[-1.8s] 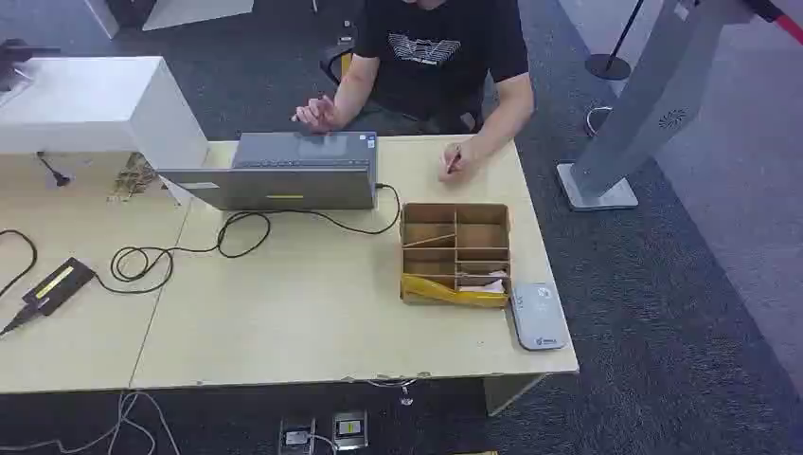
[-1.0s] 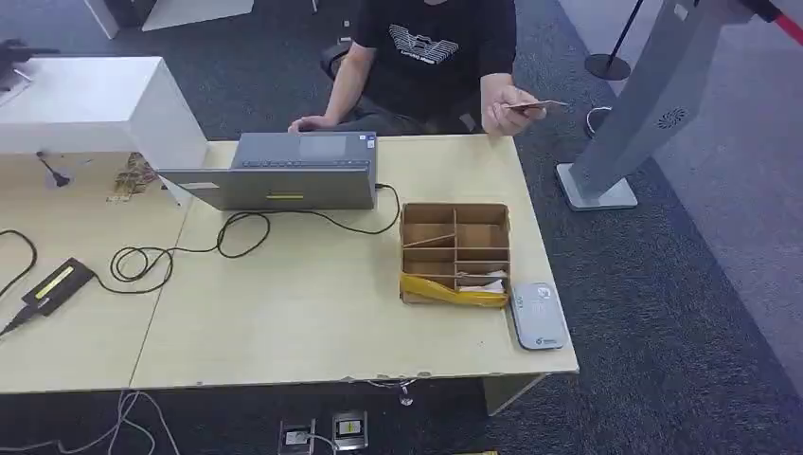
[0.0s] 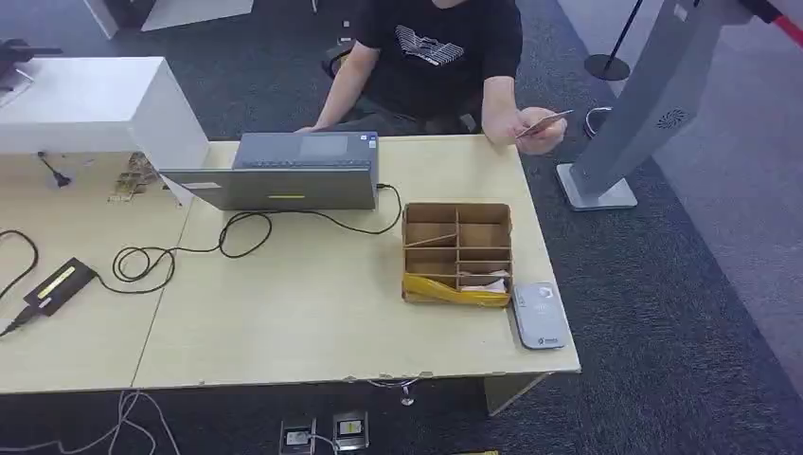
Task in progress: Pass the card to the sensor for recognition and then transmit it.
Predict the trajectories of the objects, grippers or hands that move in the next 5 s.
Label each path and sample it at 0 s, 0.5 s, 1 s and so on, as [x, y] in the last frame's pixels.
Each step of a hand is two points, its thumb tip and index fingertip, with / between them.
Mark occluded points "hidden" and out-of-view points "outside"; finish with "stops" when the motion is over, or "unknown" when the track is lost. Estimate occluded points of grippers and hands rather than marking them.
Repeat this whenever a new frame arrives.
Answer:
yellow printed card: [545, 124] [548, 128] [566, 131] [574, 158] [581, 186] [584, 210] [593, 218] [583, 244] [575, 262] [567, 278] [562, 283]
human hand on the left: [300, 132] [300, 134] [304, 132] [303, 132] [302, 132] [302, 132] [302, 132] [306, 131] [327, 127] [343, 123] [344, 124]
human hand on the right: [528, 127]/[553, 124] [527, 128]/[553, 131] [541, 128]/[568, 137] [560, 152]/[580, 163] [576, 177]/[588, 188] [575, 199]/[586, 205] [543, 157]/[548, 167] [429, 9]/[427, 4] [436, 7]/[438, 2] [442, 6]/[447, 0] [444, 6]/[449, 0]
robot hand: outside outside outside outside [594, 213]/[615, 140] [591, 221]/[586, 181] [593, 225]/[593, 204] [583, 250]/[583, 232] [575, 268]/[574, 252] [567, 284]/[564, 269] [562, 289]/[558, 275]

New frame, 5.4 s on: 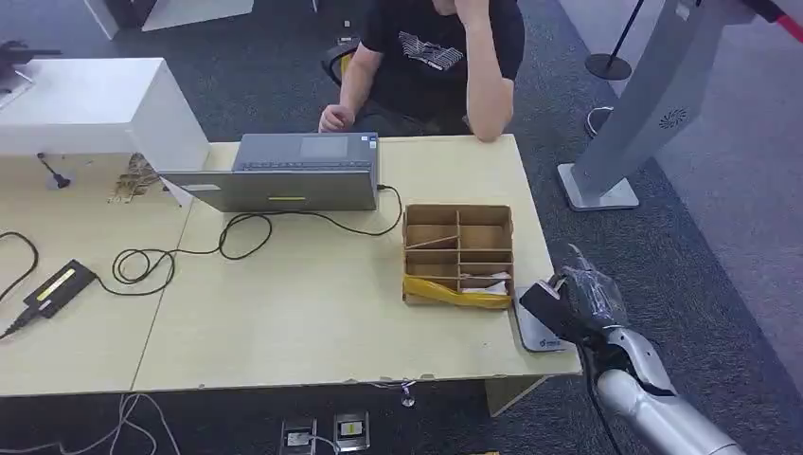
yellow printed card: [558, 287] [567, 293] [577, 289] [588, 251] [569, 211] [531, 195] [506, 190] [448, 97] [429, 122] [439, 156] [442, 157]
human hand on the right: [444, 6]/[449, 0] [441, 6]/[446, 0] [446, 6]/[452, 0] [457, 4]/[464, 0] [521, 79]/[535, 86] [511, 162]/[526, 173] [477, 175]/[485, 194] [451, 82]/[448, 97] [439, 121]/[440, 128] [438, 152]/[442, 164] [436, 155]/[439, 168]
robot hand: [558, 292]/[555, 278] [567, 298]/[563, 284] [576, 294]/[573, 279] [589, 257]/[585, 242] [571, 218]/[564, 203] [534, 202]/[526, 185] [516, 206]/[510, 173] [505, 225]/[507, 161] [509, 237]/[517, 163] [517, 256]/[524, 178] [514, 276]/[519, 200]

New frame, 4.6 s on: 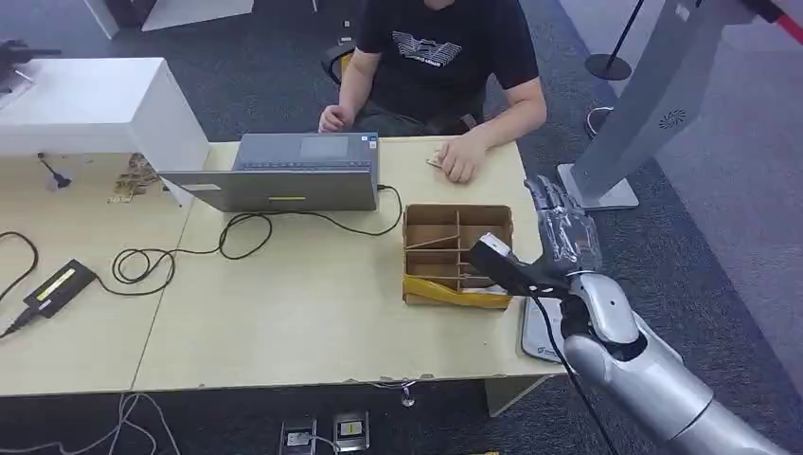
human hand on the right: [438, 156]/[443, 170] [435, 155]/[438, 167] [434, 156]/[436, 167] [435, 155]/[435, 168] [435, 154]/[434, 166] [432, 156]/[429, 165] stops
robot hand: [518, 260]/[526, 181] [513, 280]/[517, 205] [514, 288]/[520, 218] [511, 292]/[518, 222] [506, 294]/[513, 222] [498, 297]/[503, 227] [489, 302]/[492, 233] [478, 303]/[477, 236] [480, 302]/[480, 237] [481, 301]/[483, 239] [483, 296]/[483, 252]

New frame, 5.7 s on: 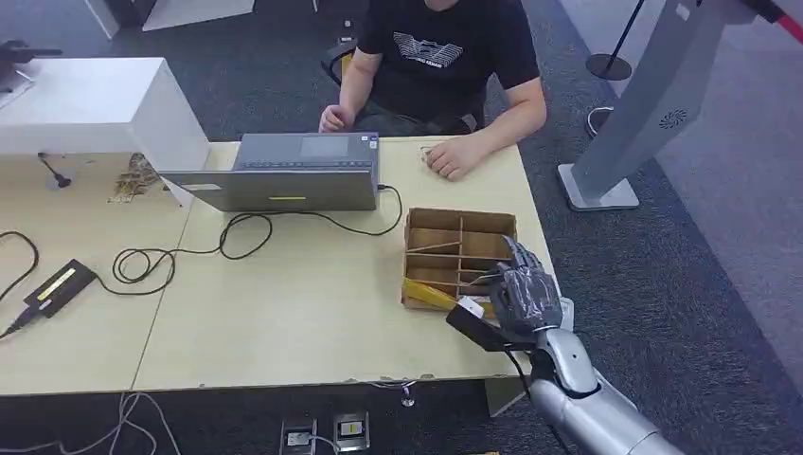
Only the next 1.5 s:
pale card: [484, 279] [492, 258] [509, 210] [491, 206]
human hand on the right: [428, 152]/[428, 163] [427, 150]/[428, 162] [462, 123]/[464, 140] [478, 163]/[483, 189]
robot hand: [484, 288]/[483, 275] [493, 264]/[494, 248] [516, 219]/[517, 199] [494, 214]/[494, 186]

